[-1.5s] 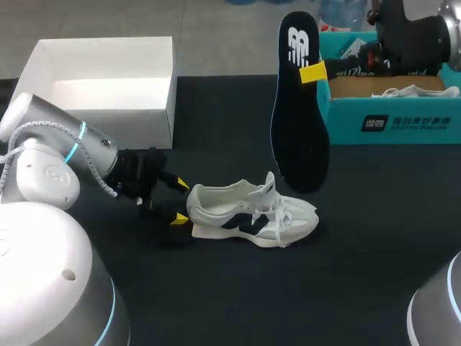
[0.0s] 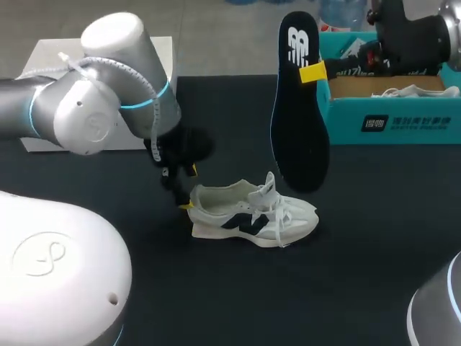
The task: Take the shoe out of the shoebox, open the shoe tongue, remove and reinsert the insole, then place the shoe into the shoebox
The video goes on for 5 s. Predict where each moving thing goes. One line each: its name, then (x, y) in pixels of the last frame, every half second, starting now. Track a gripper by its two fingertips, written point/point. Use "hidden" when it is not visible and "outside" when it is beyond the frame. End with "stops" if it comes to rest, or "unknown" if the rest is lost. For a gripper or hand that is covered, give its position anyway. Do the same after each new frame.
white sneaker: (252, 214) (252, 214) (252, 214) (252, 214) (252, 214) (252, 214) (252, 214) (247, 211) (242, 205) (238, 199) (239, 193)
robot's left gripper: (192, 178)/(189, 207) (194, 174)/(191, 204) (196, 175)/(192, 206) (215, 163)/(210, 193) (238, 166)/(234, 194) (248, 181)/(244, 200) (249, 195)/(249, 196) (245, 196)/(245, 197) (239, 188)/(238, 189) (242, 182)/(241, 183) (244, 178)/(242, 178)

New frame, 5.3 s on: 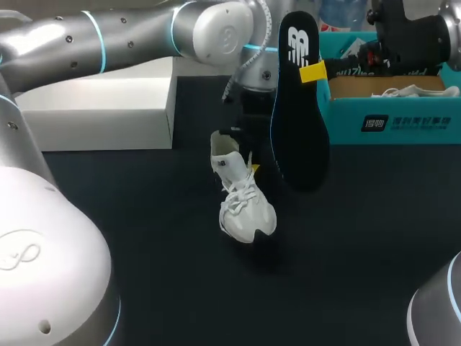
white sneaker: (242, 190) (245, 195) (248, 201) (250, 205) stops
black and blue insole: (300, 105) (300, 105) (300, 105) (300, 105) (300, 105) (302, 104) (312, 95) (322, 87) (333, 81) (341, 83) (340, 82)
robot's left gripper: (248, 176)/(246, 176) (257, 183)/(255, 183) (258, 191)/(256, 191) (268, 196)/(258, 193) (290, 174)/(254, 172) (290, 153)/(252, 158) (289, 154)/(251, 160) (299, 138)/(262, 150) (291, 115)/(256, 136) (282, 87)/(253, 120) (274, 85)/(254, 122)
robot's right gripper: (301, 76)/(301, 76) (301, 76)/(301, 76) (301, 76)/(301, 76) (301, 76)/(301, 76) (301, 76)/(301, 76) (301, 76)/(301, 76) (301, 76)/(301, 76) (314, 55)/(314, 55) (343, 45)/(342, 45) (351, 49)/(351, 50) (349, 49)/(349, 50)

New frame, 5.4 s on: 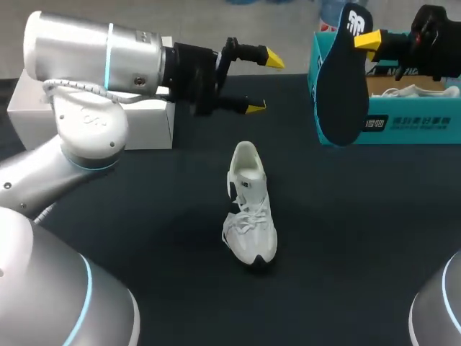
black and blue insole: (345, 76) (342, 65) (331, 64) (326, 68) (320, 68) (314, 66) (307, 64) (300, 62) (295, 60) (292, 58) (285, 56)
robot's left gripper: (282, 66)/(266, 102) (293, 47)/(287, 86) (313, 52)/(307, 89) (319, 62)/(316, 80) (316, 75)/(316, 77) (308, 68)/(308, 71) (304, 63)/(304, 66) (294, 61)/(294, 64) (289, 60)/(289, 64) (285, 55)/(284, 58) (278, 55)/(278, 59)
robot's right gripper: (354, 44)/(354, 45) (345, 32)/(345, 33) (326, 35)/(326, 36) (318, 39)/(318, 40) (317, 34)/(316, 41) (340, 17)/(333, 54) (342, 14)/(334, 54) (349, 28)/(342, 69) (370, 42)/(363, 82) stops

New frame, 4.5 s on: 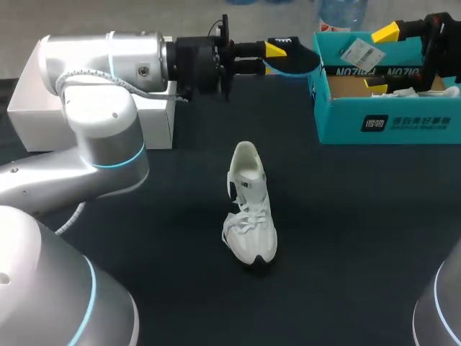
black and blue insole: (292, 58) (285, 56) (282, 56) (282, 59) (282, 63) (282, 67) (282, 72) (282, 79) (283, 77) (282, 79) (280, 79)
robot's left gripper: (285, 55)/(284, 58) (278, 55)/(278, 59) (276, 52)/(276, 55) (278, 46)/(278, 47) (277, 46)/(277, 45) (277, 48)/(277, 46) (276, 53)/(276, 50) (277, 59)/(278, 56) (279, 59)/(279, 56) (280, 61)/(280, 58) (276, 61)/(276, 58)
robot's right gripper: (372, 42)/(365, 82) (372, 42)/(365, 82) (372, 42)/(365, 82) (372, 42)/(365, 82) (372, 42)/(365, 82) (372, 42)/(365, 82) (372, 42)/(365, 82) (362, 34)/(365, 74) (327, 20)/(351, 57) (307, 22)/(346, 50) (290, 20)/(335, 37)

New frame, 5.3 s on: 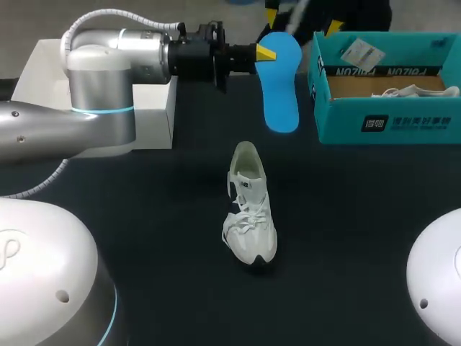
robot's right gripper: (273, 26)/(321, 35) (265, 31)/(315, 29) (262, 31)/(311, 27) (257, 21)/(307, 22) (273, 22)/(319, 32) (289, 20)/(325, 39) (303, 29)/(325, 58) (312, 42)/(316, 74) (322, 47)/(311, 79) (318, 51)/(313, 84) (319, 48)/(315, 82)

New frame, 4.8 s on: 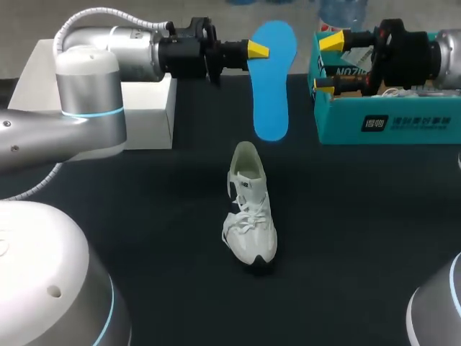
black and blue insole: (272, 79) (274, 71) (274, 68) (271, 67) (267, 66) (266, 68) (266, 69) (267, 73) (266, 71) (270, 66) (282, 64)
robot's left gripper: (268, 57)/(268, 55) (269, 54)/(269, 53) (269, 60)/(269, 60) (266, 63)/(266, 65) (262, 68)/(262, 70) (262, 70)/(262, 73) (261, 70)/(262, 73) (262, 76)/(262, 79) (261, 76)/(261, 78) (266, 71)/(266, 73) (277, 68)/(276, 70)
robot's right gripper: (319, 48)/(315, 82) (319, 49)/(314, 82) (319, 48)/(315, 82) (319, 48)/(315, 82) (319, 48)/(315, 82) (319, 48)/(315, 82) (319, 48)/(315, 82) (319, 48)/(315, 82) (319, 48)/(315, 82) (305, 48)/(304, 81) (290, 50)/(291, 79)

